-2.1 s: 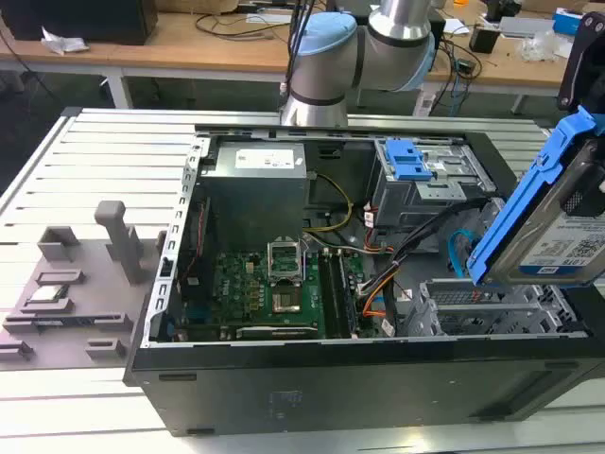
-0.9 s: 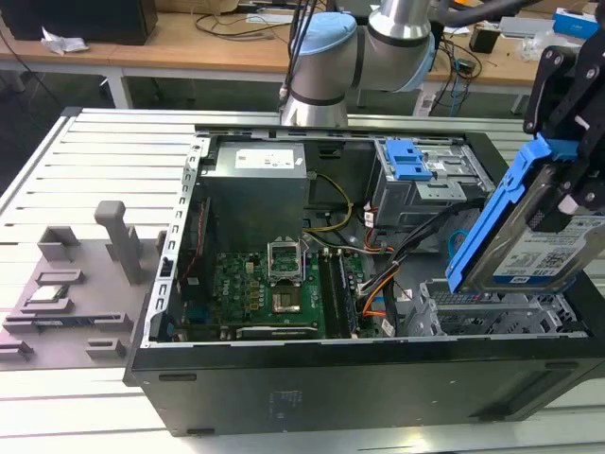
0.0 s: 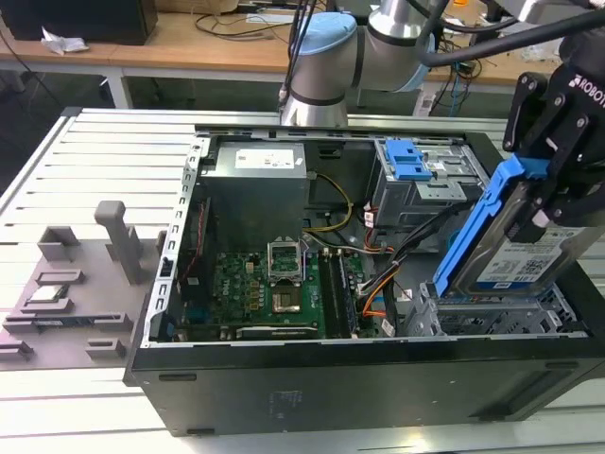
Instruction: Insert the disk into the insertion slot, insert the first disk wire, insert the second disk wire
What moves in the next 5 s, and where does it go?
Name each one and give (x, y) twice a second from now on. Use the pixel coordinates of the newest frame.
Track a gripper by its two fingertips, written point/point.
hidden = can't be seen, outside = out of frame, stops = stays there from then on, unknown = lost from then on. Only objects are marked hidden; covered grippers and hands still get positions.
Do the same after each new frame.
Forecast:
hard disk in blue caddy: (533, 228) (527, 234) (523, 239) (519, 246) (512, 255) (506, 264) (488, 290) (469, 320) stops
black two-finger gripper: (523, 238)/(519, 222) (515, 243)/(511, 227) (511, 249)/(507, 233) (507, 254)/(503, 239) (500, 263)/(497, 248) (494, 271)/(490, 256) (492, 276)/(484, 256) (492, 275)/(479, 253) (488, 268)/(481, 256) stops

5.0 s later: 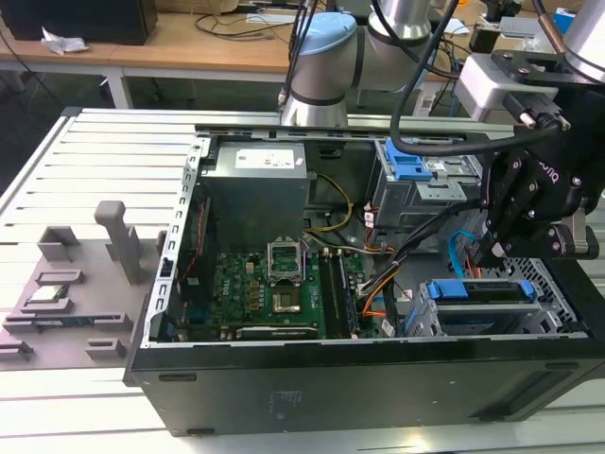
black two-finger gripper: (486, 264)/(483, 258) (486, 264)/(483, 258) (495, 264)/(492, 259) (510, 265)/(507, 259) (509, 259)/(506, 253) (508, 253)/(505, 247) (507, 246)/(504, 241) (506, 240)/(503, 235) (507, 242)/(502, 233) stops

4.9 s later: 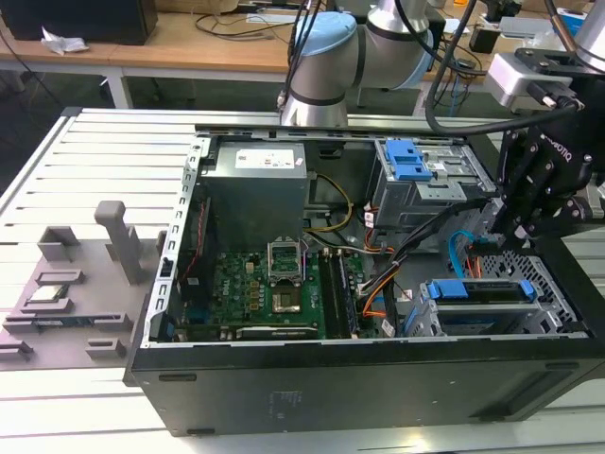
black power plug with red and orange wires: (484, 251) (484, 251) (484, 251) (484, 251) (484, 251) (484, 251) (485, 253) (488, 257) (496, 267) (504, 278) (511, 288)
black two-finger gripper: (510, 246)/(500, 230) (506, 249)/(496, 233) (501, 254)/(491, 239) (499, 255)/(490, 240) (496, 253)/(492, 245) (495, 253)/(493, 246) (497, 256)/(493, 249) (499, 263)/(496, 257) (505, 274)/(502, 267) (513, 286)/(509, 280) (521, 300)/(517, 293)

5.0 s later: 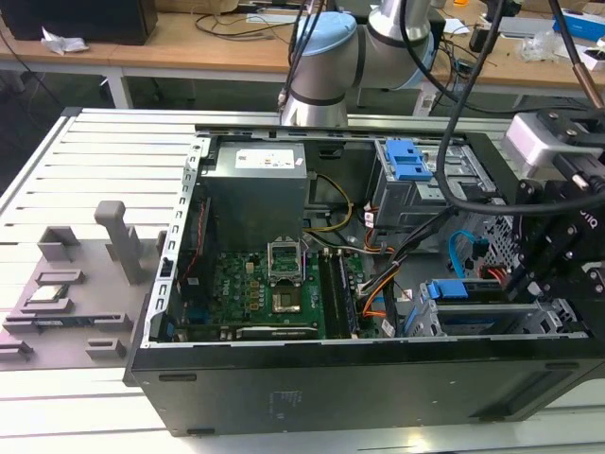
black power plug with red and orange wires: (511, 288) (510, 287) (508, 284) (504, 280) (502, 278) stops
black two-finger gripper: (521, 300)/(517, 293) (519, 299)/(515, 292) (516, 294)/(512, 288) (513, 289)/(509, 283) (511, 288)/(507, 281) (510, 288)/(507, 281) (510, 286)/(506, 280) stops

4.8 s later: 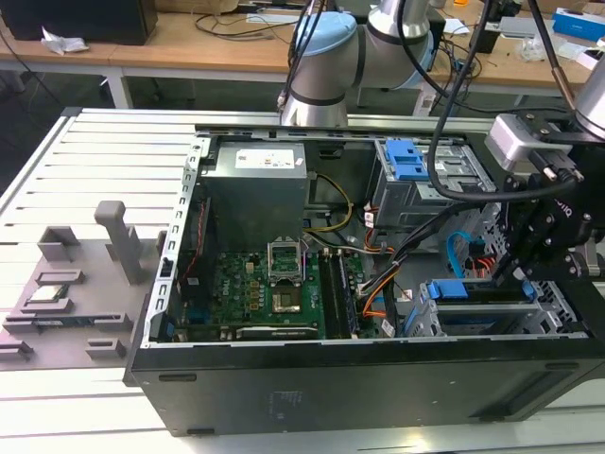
black two-finger gripper: (506, 287)/(502, 280) (505, 288)/(501, 281) (508, 285)/(504, 278) (516, 277)/(510, 268) (522, 259)/(517, 251) (525, 253)/(520, 244) (527, 250)/(521, 242) (529, 252)/(520, 239) (531, 254)/(518, 236) (525, 251)/(511, 232) (518, 250)/(505, 231)

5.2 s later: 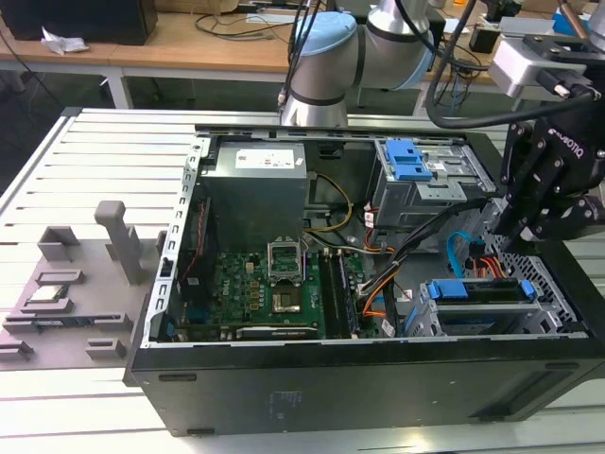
black data plug with blue cable: (475, 246) (475, 246) (475, 246) (475, 246) (474, 247) (474, 247) (474, 250) (475, 265) (479, 271) (479, 274) (480, 277)
black two-finger gripper: (515, 250)/(502, 231) (506, 249)/(494, 231) (498, 249)/(487, 232) (491, 251)/(483, 236) (485, 253)/(479, 240) (479, 254)/(474, 244) (478, 256)/(475, 248) (480, 273)/(476, 265) (483, 280)/(479, 272) (484, 283)/(480, 275) (485, 286)/(481, 278)

